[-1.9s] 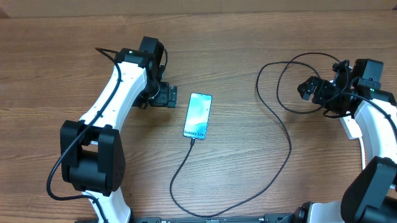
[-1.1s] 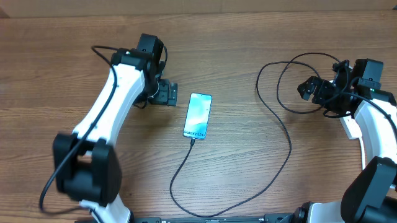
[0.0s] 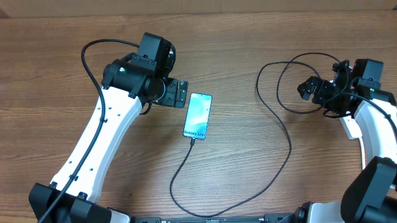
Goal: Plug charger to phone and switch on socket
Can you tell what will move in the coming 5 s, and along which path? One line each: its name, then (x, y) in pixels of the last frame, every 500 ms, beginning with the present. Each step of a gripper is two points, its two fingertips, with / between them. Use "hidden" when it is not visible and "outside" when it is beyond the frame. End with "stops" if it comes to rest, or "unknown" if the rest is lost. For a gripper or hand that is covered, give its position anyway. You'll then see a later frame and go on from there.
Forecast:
robot's left gripper: (148, 92)/(181, 96) (162, 90)/(191, 94) (169, 106)/(195, 111) (154, 112)/(181, 116) (139, 120)/(166, 122) (137, 125)/(165, 129) (135, 131)/(163, 134) (125, 139)/(154, 139) (112, 131)/(143, 131) stops

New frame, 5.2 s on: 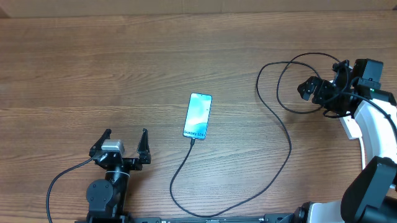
robot's right gripper: (300, 89)/(324, 100) (300, 89)/(324, 100) (302, 86)/(327, 96) (308, 80)/(335, 89) (310, 77)/(338, 87) (312, 76)/(341, 85) (296, 98)/(326, 103) (276, 126)/(302, 128) (272, 125)/(297, 126) (268, 128)/(292, 126) (263, 134)/(287, 130)

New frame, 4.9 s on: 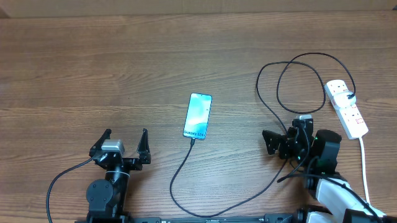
robot's right gripper: (265, 132)/(289, 129) (260, 142)/(284, 137) (261, 144)/(285, 139) (262, 145)/(286, 139) (258, 145)/(283, 137) (260, 143)/(285, 133) (260, 139)/(288, 126) (264, 137)/(294, 122) stops

